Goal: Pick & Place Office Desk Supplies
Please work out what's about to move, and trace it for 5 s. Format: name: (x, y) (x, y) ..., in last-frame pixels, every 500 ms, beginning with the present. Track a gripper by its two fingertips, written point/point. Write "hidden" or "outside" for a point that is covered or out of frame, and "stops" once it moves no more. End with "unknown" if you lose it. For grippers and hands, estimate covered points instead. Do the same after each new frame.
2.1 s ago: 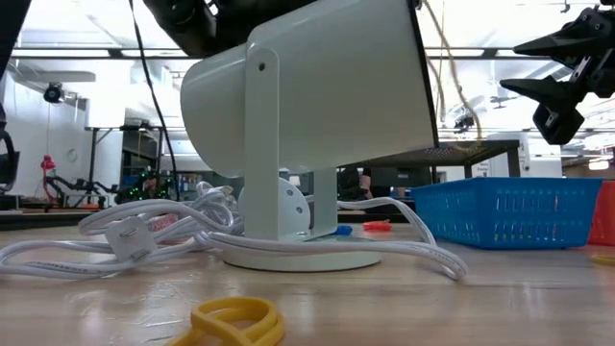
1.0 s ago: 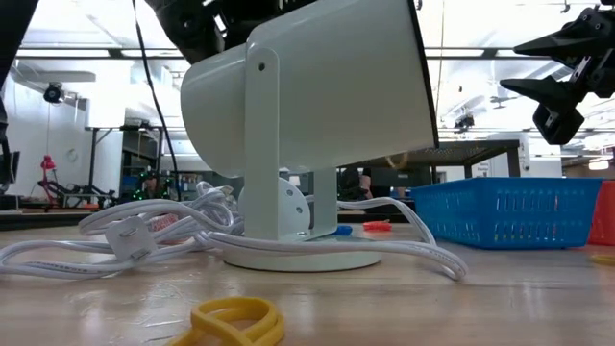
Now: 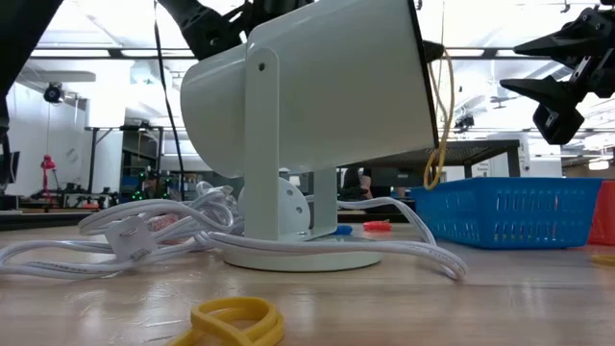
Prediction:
yellow rubber band: (440, 120) (469, 105) (465, 133) (442, 170) (439, 185) (439, 180) hidden hidden hidden hidden hidden
white desk lamp with cord: (306, 125) (306, 125) (306, 125) (301, 126) (292, 126) stops
robot's left gripper: (440, 42)/(440, 42) (446, 25)/(446, 25) (452, 73)/(452, 73) (438, 124)/(438, 124) (429, 144)/(429, 144) (436, 135)/(436, 135) (471, 174)/(471, 174) (466, 182)/(466, 182) (464, 182)/(468, 180) (465, 180)/(468, 178) (455, 91)/(457, 85)

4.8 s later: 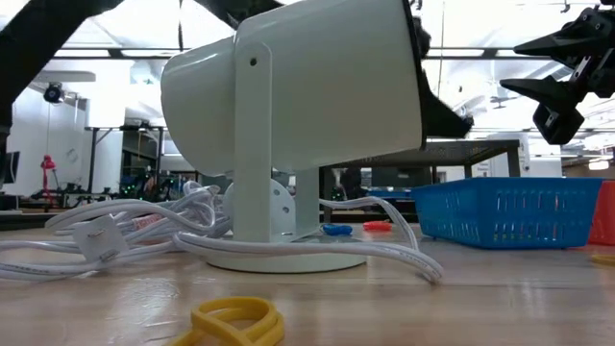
robot's left gripper: (463, 124)/(466, 120) (424, 70)/(424, 65) (329, 40)/(331, 35) (238, 35)/(240, 30) (124, 66)/(131, 53) (88, 64)/(95, 50) outside outside outside outside outside

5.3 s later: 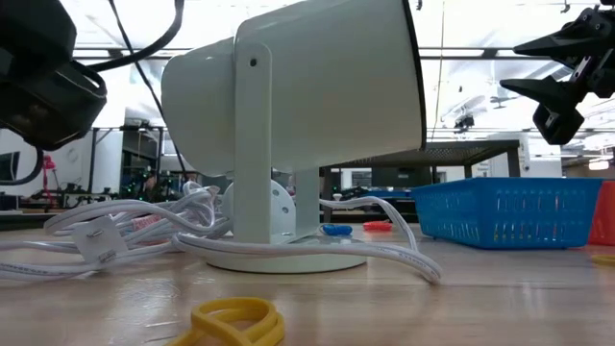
yellow rubber band: hidden hidden hidden hidden (20, 166) (50, 165) (163, 77) (240, 13) (258, 7) hidden hidden
robot's left gripper: outside outside outside outside (35, 141)/(36, 140) (73, 109)/(73, 109) outside outside outside outside outside

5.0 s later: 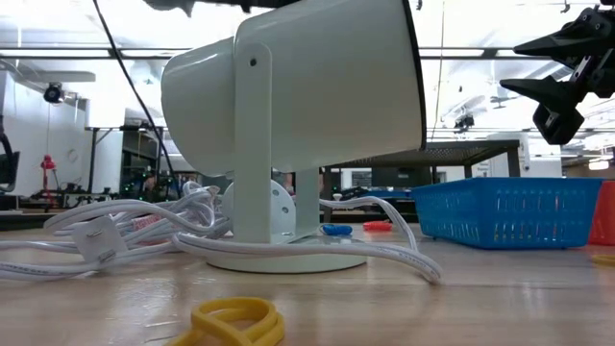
yellow rubber band: hidden hidden hidden hidden hidden (484, 119) (476, 147) (475, 156) (474, 165) (477, 195) (479, 207)
robot's left gripper: outside outside (382, 5)/(382, 5) (394, 11)/(394, 11) (440, 22)/(440, 22) (470, 62)/(470, 61) (465, 100)/(465, 100) (459, 120)/(459, 120) (452, 138)/(452, 138) (451, 177)/(452, 177) (450, 180)/(451, 180)

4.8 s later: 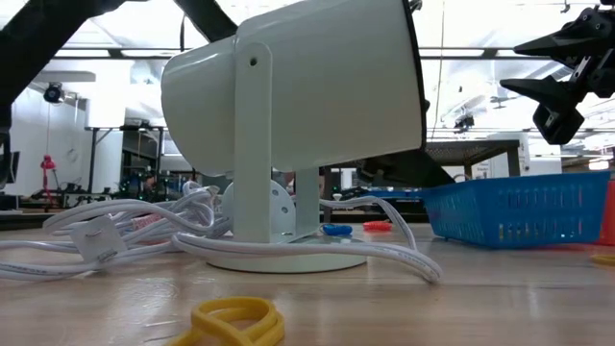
yellow rubber band: (479, 207) (479, 207) (487, 217) (496, 227) (500, 231) stops
robot's left gripper: (450, 180)/(451, 180) (450, 180)/(452, 179) (453, 173)/(460, 170) (455, 170)/(461, 168) (456, 116)/(462, 112) (442, 64)/(446, 58) (391, 26)/(394, 19) (262, 8)/(258, 1) (230, 23)/(222, 9) outside outside

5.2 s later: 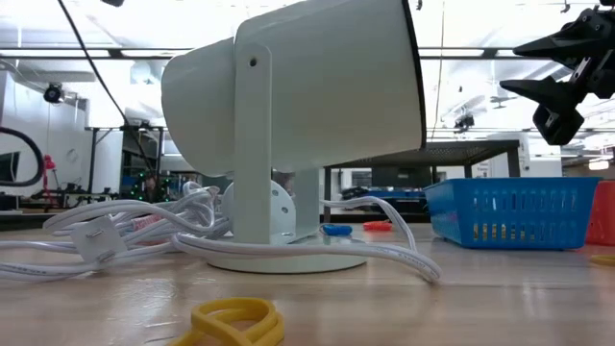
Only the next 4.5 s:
white desk lamp with cord: (292, 126) (292, 126) (292, 126) (292, 126) (292, 126) (296, 127) (302, 129) stops
robot's left gripper: outside outside outside (50, 52)/outside (85, 186)/(204, 82) (39, 265)/(194, 180) (81, 320)/(262, 263) (110, 328)/(284, 282) (122, 331)/(225, 306) (173, 320)/(261, 295)

